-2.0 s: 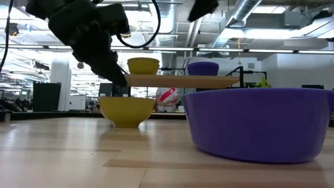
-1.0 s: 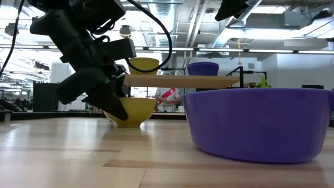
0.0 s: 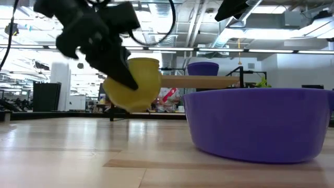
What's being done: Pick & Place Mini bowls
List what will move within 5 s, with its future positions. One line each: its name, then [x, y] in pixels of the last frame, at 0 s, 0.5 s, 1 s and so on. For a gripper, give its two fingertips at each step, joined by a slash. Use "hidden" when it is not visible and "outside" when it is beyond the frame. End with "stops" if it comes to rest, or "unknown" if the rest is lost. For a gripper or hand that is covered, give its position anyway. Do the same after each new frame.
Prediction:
yellow mini bowl: [133, 90] [136, 32] [143, 8] [145, 24] [145, 35] [145, 46] [145, 51] [143, 53] [142, 54] [143, 56] [143, 59]
robot's left gripper: [136, 89]/[136, 89] [142, 29]/[142, 29] outside [154, 20]/[154, 20] [154, 46]/[155, 46] [154, 47]/[154, 47] [153, 52]/[154, 52] [152, 52]/[153, 53] stops
robot's right gripper: [220, 14]/[217, 20] [219, 14]/[217, 20] outside outside outside outside stops

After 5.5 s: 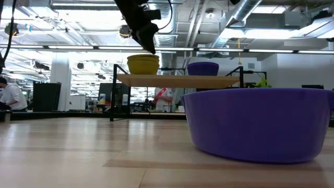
robot's left gripper: [151, 51]/[154, 53] [149, 35]/[153, 34] [137, 11]/[138, 1] [114, 10]/outside [96, 35]/[88, 20] [89, 39]/[80, 23] [90, 37]/[80, 21] [90, 37]/[80, 20] [91, 36]/[81, 20] [92, 33]/[82, 16] [92, 33]/[82, 16]
robot's right gripper: outside outside/[202, 1] outside outside/[202, 1] [223, 38]/[226, 46] [240, 97]/[240, 105] [243, 109]/[243, 115] [217, 69]/[217, 78] [229, 85]/[227, 89] [227, 109]/[226, 110] [227, 108]/[227, 109]

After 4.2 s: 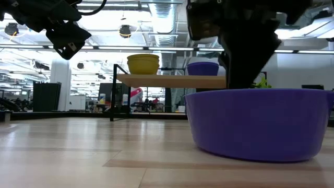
purple mini bowl: [258, 124] [258, 124] [254, 124] [233, 110] [216, 42] [201, 8] [195, 25] [195, 37] [196, 38] [197, 40] [198, 44]
robot's left gripper: [91, 35]/[81, 18] [92, 33]/[82, 16] [92, 33]/[82, 16] [92, 33]/[82, 16] [92, 33]/[82, 16] [93, 33]/[84, 16] [94, 33]/[85, 17] [96, 35]/[88, 19] stops
robot's right gripper: [233, 101]/[230, 103] [226, 108]/[226, 110] [228, 108]/[228, 109] [224, 94]/[224, 94] outside [213, 7]/[213, 7] [211, 22]/[211, 22] [208, 38]/[208, 38] [209, 39]/[209, 39] [209, 39]/[209, 39] [210, 44]/[210, 44]

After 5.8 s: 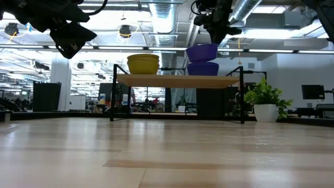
purple mini bowl: [202, 53] [203, 56] [204, 61] [205, 63] [205, 63] [205, 63] [205, 63] [205, 64] stops
robot's right gripper: [214, 50]/[214, 50] [215, 53]/[215, 53] [215, 57]/[215, 57] [214, 57]/[215, 57] [212, 56]/[216, 57] [222, 37]/[225, 37] [229, 30]/[231, 28] [229, 42]/[230, 40] [226, 48]/[227, 45] [231, 27]/[233, 25] outside

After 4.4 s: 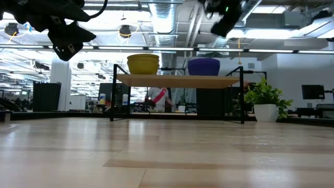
robot's left gripper: [96, 36]/[90, 20] [96, 36]/[90, 20] [98, 30]/[92, 12] outside outside outside outside outside outside outside [72, 25]/[60, 10]
robot's right gripper: [229, 33]/[231, 31] [228, 5]/[230, 5] outside outside outside outside outside outside [279, 7]/[275, 13] stops

